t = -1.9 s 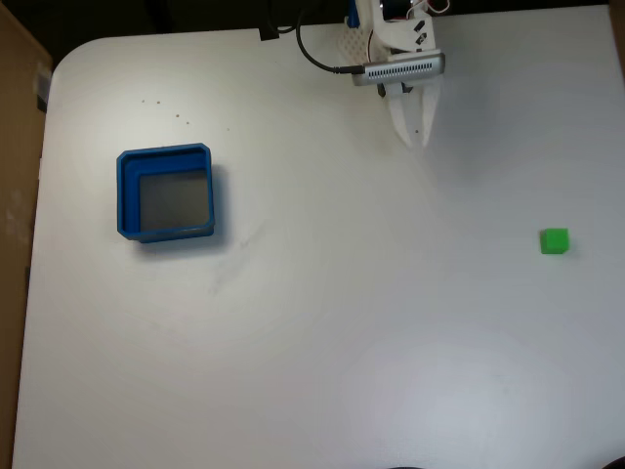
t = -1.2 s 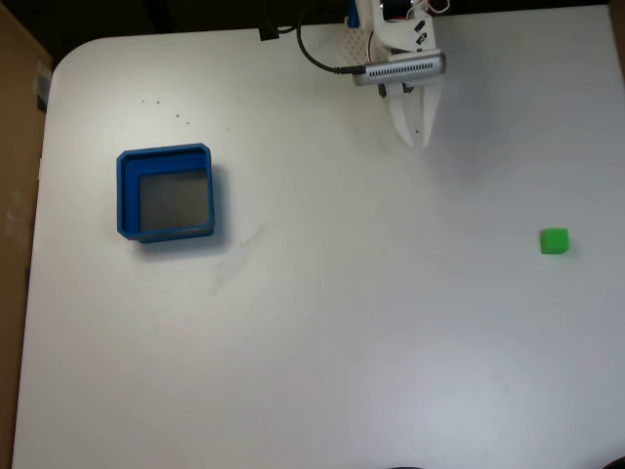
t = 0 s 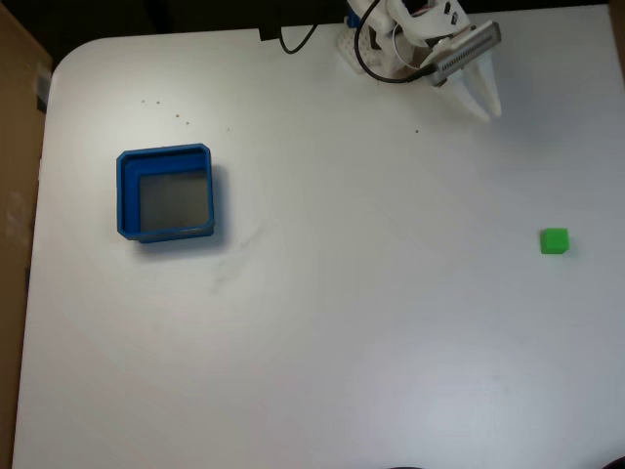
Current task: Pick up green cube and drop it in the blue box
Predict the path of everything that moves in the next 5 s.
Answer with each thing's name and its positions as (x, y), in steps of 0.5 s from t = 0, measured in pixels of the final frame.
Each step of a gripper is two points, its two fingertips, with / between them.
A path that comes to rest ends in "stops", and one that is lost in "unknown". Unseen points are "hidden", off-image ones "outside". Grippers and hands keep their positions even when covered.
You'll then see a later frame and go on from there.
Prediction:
gripper: (498, 115)/(496, 117) (497, 119)/(494, 121) (528, 124)/(526, 126) (553, 135)/(537, 149) (572, 159)/(549, 180) (587, 182)/(564, 203) (594, 198)/(570, 219) (600, 204)/(567, 221) (596, 213)/(562, 229) (594, 215)/(560, 230) (590, 229)/(557, 243)

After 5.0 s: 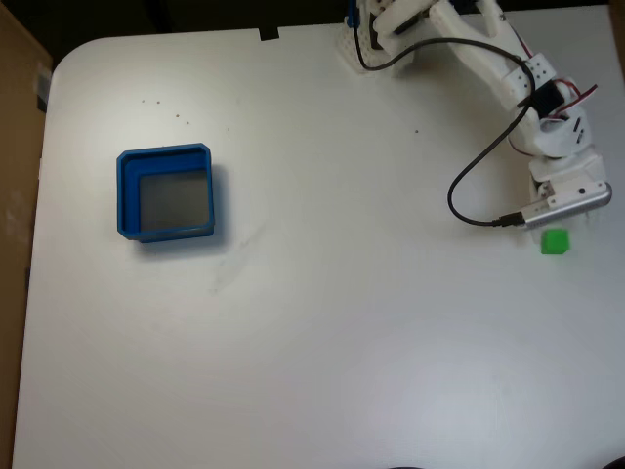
green cube: (555, 241) (555, 241) (555, 241) (556, 242) (556, 242) (556, 242) (556, 242) (557, 243) (558, 238) (557, 228) (556, 219)
gripper: (590, 229)/(557, 243) (577, 227)/(546, 241) (574, 236)/(545, 251) (571, 235)/(541, 248) (571, 240)/(541, 253) (572, 240)/(542, 253) (572, 240)/(542, 253) (572, 240)/(546, 252) (572, 240)/(561, 244) (558, 219)/(547, 223) (569, 218)/(557, 222)

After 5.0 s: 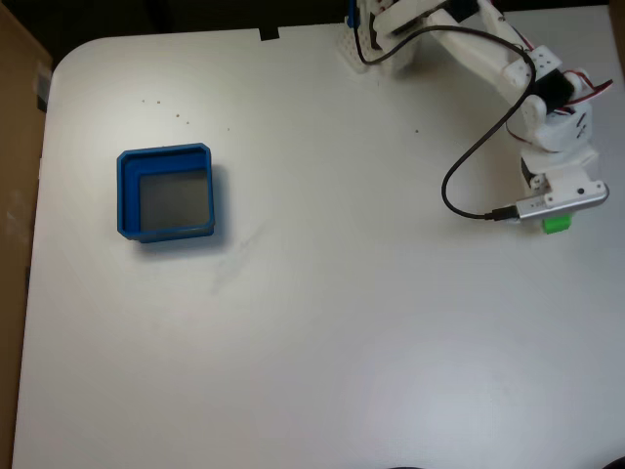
green cube: (556, 219) (472, 224) (389, 229) (306, 234) (239, 199) (173, 164) (174, 173) (166, 179) (162, 181) (163, 182) (164, 189)
gripper: (569, 218)/(557, 222) (550, 225)/(538, 231) (417, 253)/(403, 254) (318, 245)/(305, 242) (247, 220)/(235, 214) (180, 177)/(171, 169) (179, 186)/(171, 179) (178, 189)/(170, 182) (167, 190)/(160, 182) stops

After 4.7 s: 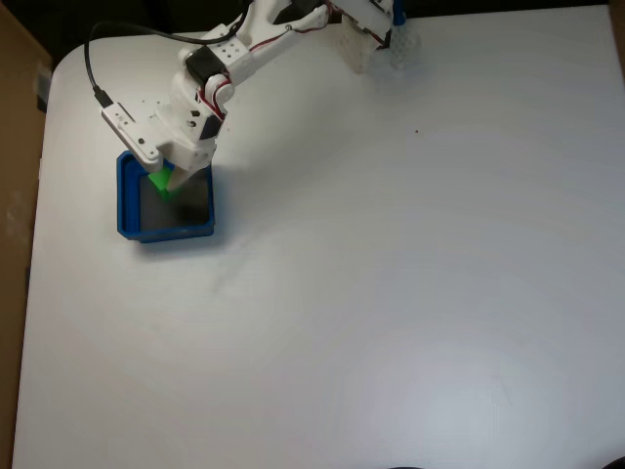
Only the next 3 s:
green cube: (163, 183) (164, 194) (165, 205) stops
gripper: (167, 190)/(158, 181) (167, 190)/(157, 180) (136, 124)/(124, 111) (214, 100)/(199, 88) (303, 114)/(288, 107) (326, 140)/(310, 134) (390, 150)/(374, 149)

